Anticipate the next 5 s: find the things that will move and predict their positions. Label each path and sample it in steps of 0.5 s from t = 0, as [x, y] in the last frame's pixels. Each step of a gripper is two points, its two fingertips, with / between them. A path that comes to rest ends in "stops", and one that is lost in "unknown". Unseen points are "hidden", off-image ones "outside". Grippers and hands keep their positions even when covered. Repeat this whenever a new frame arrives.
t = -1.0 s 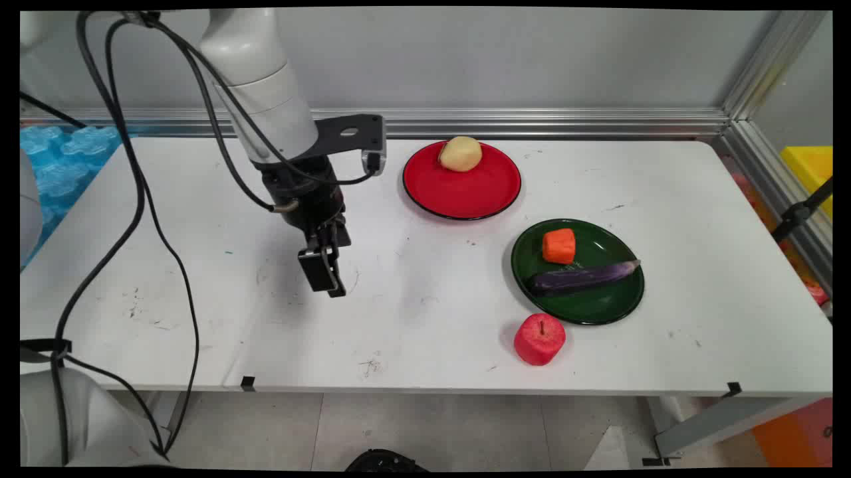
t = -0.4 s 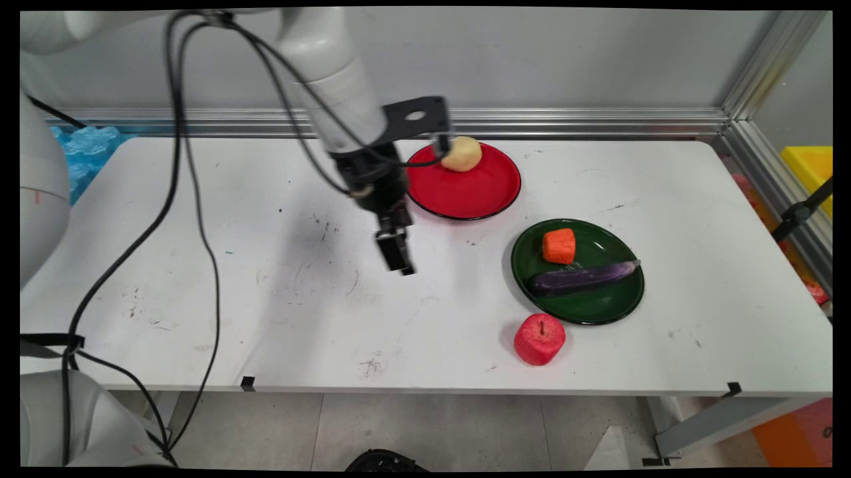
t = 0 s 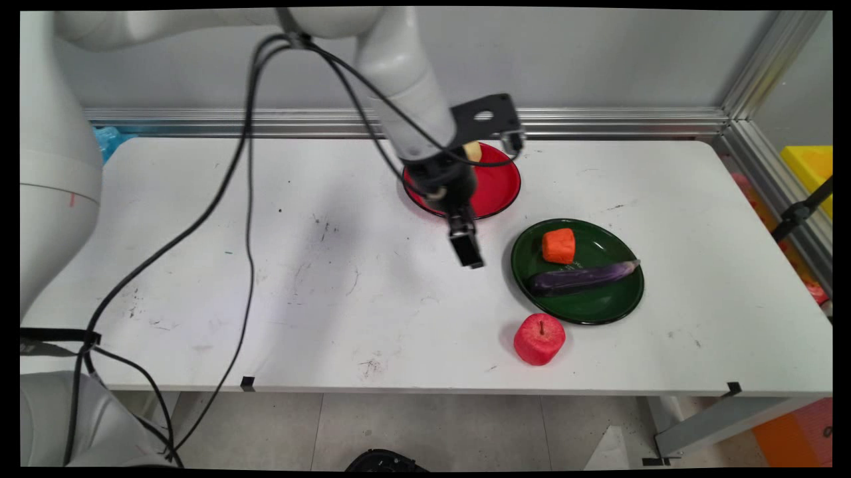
purple eggplant: [582, 278] [582, 278] [582, 278] [584, 276] [591, 271] [598, 265] [583, 243] [549, 205] [515, 179] [493, 171] [481, 170]
robot gripper: [476, 266]/[469, 220] [534, 280]/[524, 236] [556, 293]/[546, 253] [569, 301]/[558, 266] [573, 292]/[564, 264] [578, 283]/[570, 262] [561, 258]/[556, 241] [526, 219]/[523, 203] [494, 192]/[492, 176] [471, 183]/[470, 168] [459, 182]/[459, 167]

